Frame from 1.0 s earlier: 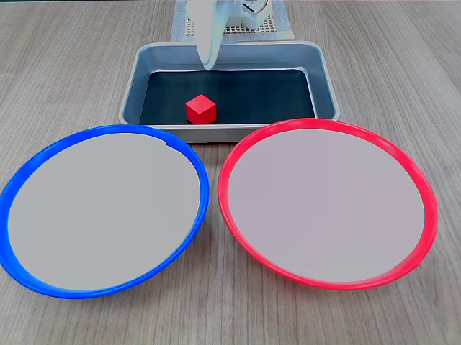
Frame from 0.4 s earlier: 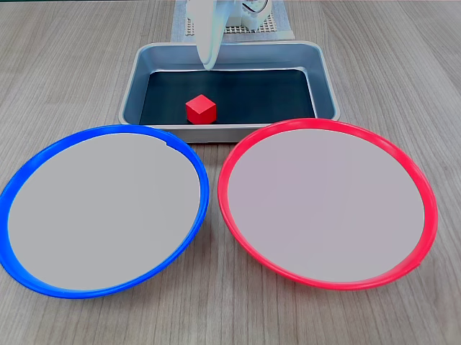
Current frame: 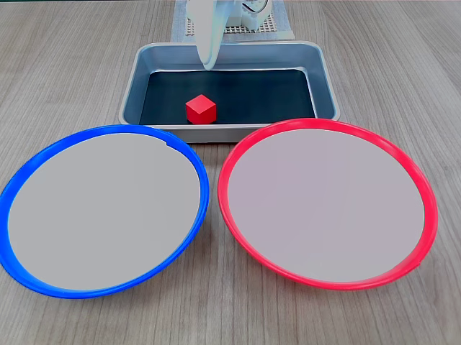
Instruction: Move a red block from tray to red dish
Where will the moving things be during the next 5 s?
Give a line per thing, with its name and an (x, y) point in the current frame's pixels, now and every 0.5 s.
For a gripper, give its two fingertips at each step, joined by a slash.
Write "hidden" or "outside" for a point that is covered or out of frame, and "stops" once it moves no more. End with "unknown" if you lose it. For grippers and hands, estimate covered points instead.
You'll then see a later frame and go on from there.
red block: (201, 110) (201, 110) (201, 110) (196, 110) (190, 110) (255, 42) (315, 170) (321, 219) (322, 229) stops
white robot gripper: (209, 68)/(205, 63) (209, 68)/(205, 63) (183, 49)/(190, 47) (181, 78)/(195, 83) (179, 102)/(197, 112) (241, 31)/(263, 40) (300, 155)/(329, 172) (295, 177)/(361, 189) (349, 82)/(371, 68) (252, 68)/(254, 59) (234, 68)/(233, 61)

